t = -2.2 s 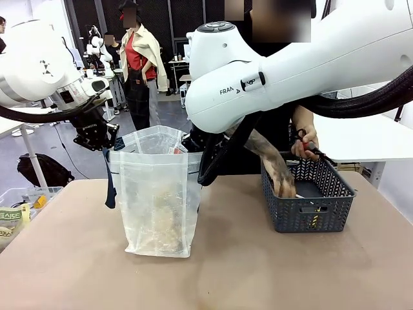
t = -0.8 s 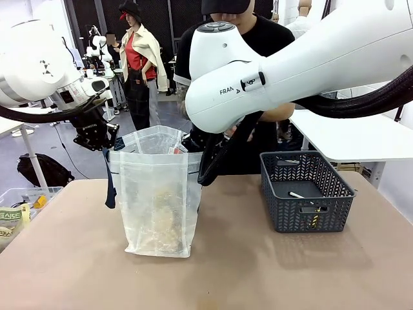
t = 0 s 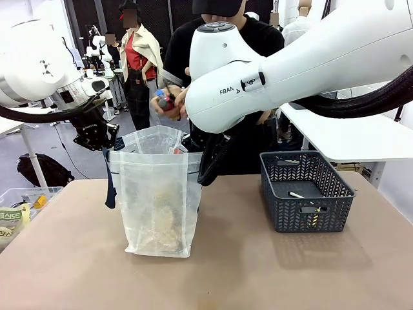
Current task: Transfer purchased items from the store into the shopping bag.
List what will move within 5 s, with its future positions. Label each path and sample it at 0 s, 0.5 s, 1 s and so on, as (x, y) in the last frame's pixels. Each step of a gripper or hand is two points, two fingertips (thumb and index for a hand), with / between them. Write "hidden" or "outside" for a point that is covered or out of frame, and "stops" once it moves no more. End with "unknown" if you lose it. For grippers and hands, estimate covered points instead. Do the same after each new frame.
red and black tool: (168, 103) (152, 189) (160, 227) stops
white tube with blue cap: (160, 96) (151, 196) (159, 232) (154, 246) stops
white marker pen: (301, 198) (301, 198) (301, 198) (301, 198) (306, 182) (311, 166) (316, 149) (306, 146) (270, 150) (197, 167) (152, 184)
yellow utility knife: (315, 218) (315, 218) (315, 218) (315, 218) (315, 218) (315, 218) (315, 218) (302, 174) (266, 154) (196, 169) (154, 187)
hand on the left: (161, 99)/(172, 114) (158, 185)/(152, 196) (168, 220)/(159, 232) (166, 121)/(156, 129) (213, 135)/(204, 146) (259, 149)/(253, 163) (305, 163)/(301, 180) (306, 144)/(303, 163) (277, 141)/(274, 158) (205, 160)/(200, 173) (168, 165)/(162, 175)
hand on the right: (176, 103)/(183, 115) (248, 126)/(251, 136) (299, 136)/(305, 153) (303, 196)/(316, 197) (304, 181)/(315, 185) (305, 166)/(315, 173) (307, 151)/(315, 161) (314, 134)/(317, 158) (316, 122)/(317, 152) (310, 115)/(313, 141) (305, 115)/(309, 136)

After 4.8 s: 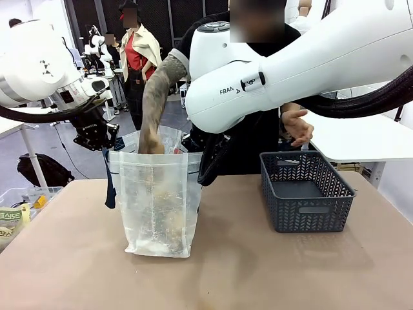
translucent white shopping bag: (157, 192) (157, 192) (157, 192) (157, 192) (157, 192) (157, 192) (157, 192) (153, 196) (156, 202) (158, 205) (152, 212)
dark gray plastic basket: (307, 192) (307, 192) (307, 192) (307, 192) (307, 192) (307, 192) (310, 176) (332, 123) (352, 115) (364, 124) (367, 127)
white marker pen: (153, 178) (152, 193) (151, 208) (150, 220) (150, 220) (150, 220) (150, 220) (150, 222) hidden hidden hidden
yellow utility knife: (155, 178) (153, 200) (152, 223) (150, 241) (150, 241) (150, 241) (150, 241) (151, 245) (155, 248) (154, 249) (145, 256)
hand on the left: (162, 172)/(155, 182) (178, 154)/(173, 164) (194, 137)/(191, 146) (208, 123)/(208, 132) (218, 127)/(223, 136) (258, 148)/(254, 166) (269, 151)/(265, 172) (295, 114)/(299, 131) (339, 115)/(342, 124) (362, 120)/(359, 134) (367, 125)/(363, 138)
hand on the right: (307, 112)/(310, 134) (304, 120)/(308, 139) (301, 127)/(305, 144) (298, 133)/(303, 146) (298, 129)/(301, 142) (313, 148)/(324, 156) (319, 144)/(328, 146) (324, 102)/(335, 104) (318, 99)/(329, 98) outside outside
robot's left gripper: (113, 159)/(113, 159) (113, 159)/(113, 159) (113, 159)/(113, 159) (113, 159)/(113, 159) (113, 159)/(113, 159) (113, 159)/(113, 159) (113, 159)/(113, 159) (124, 161)/(124, 161) (133, 171)/(133, 171) (139, 165)/(138, 165) (142, 163)/(142, 163)
robot's right gripper: (204, 164)/(204, 164) (204, 164)/(204, 164) (204, 164)/(204, 164) (204, 164)/(204, 164) (204, 164)/(204, 164) (204, 164)/(204, 164) (204, 164)/(204, 164) (192, 164)/(192, 164) (182, 163)/(182, 163) (170, 169)/(169, 169) (156, 177)/(156, 177)

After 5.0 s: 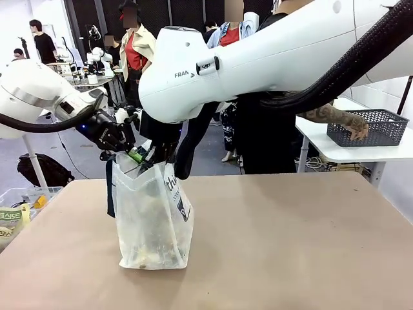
hand on the left: (367, 125)/(363, 138) (344, 139)/(340, 151) (320, 153)/(316, 164) (296, 167)/(293, 177) (294, 169)/(290, 179) (292, 172)/(288, 181) (291, 171)/(287, 181) (294, 166)/(290, 176) (297, 160)/(293, 170) (312, 156)/(308, 166) (332, 154)/(329, 164)
hand on the right: outside outside outside (324, 107)/(328, 102) (314, 110)/(318, 106) (305, 113)/(309, 109) (299, 114)/(303, 111) outside outside outside outside
robot's left gripper: (142, 163)/(142, 163) (146, 156)/(141, 165) (152, 151)/(143, 168) (152, 152)/(144, 168) (155, 165)/(149, 174) (151, 171)/(151, 171) (151, 171)/(151, 171) (152, 171)/(152, 172) (151, 172)/(150, 173) (149, 173)/(149, 173) (147, 173)/(147, 174)
robot's right gripper: (156, 177)/(156, 177) (153, 177)/(153, 177) (148, 178)/(148, 179) (144, 180)/(143, 180) (140, 180)/(140, 180) (140, 180)/(140, 180) (142, 175)/(137, 180) (155, 150)/(139, 162) (213, 108)/(188, 119) (332, 105)/(298, 110) (400, 131)/(358, 129)

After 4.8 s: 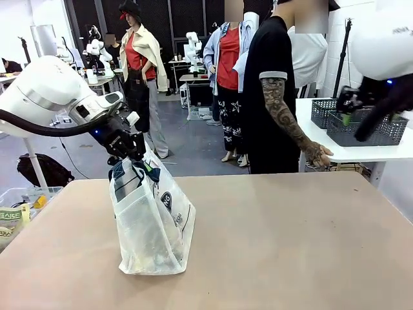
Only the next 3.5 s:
translucent white shopping bag: (153, 218) (146, 207) (80, 180) (46, 183) (54, 190) (57, 191) stops
robot's left gripper: (149, 173)/(148, 174) (132, 160)/(131, 161) (70, 131)/(69, 131) (38, 145)/(38, 145) (48, 146)/(41, 147) (70, 112)/(50, 118) (112, 121)/(85, 131) (132, 157)/(106, 168)
robot's right gripper: (384, 122)/(344, 122) (395, 128)/(353, 126) stops

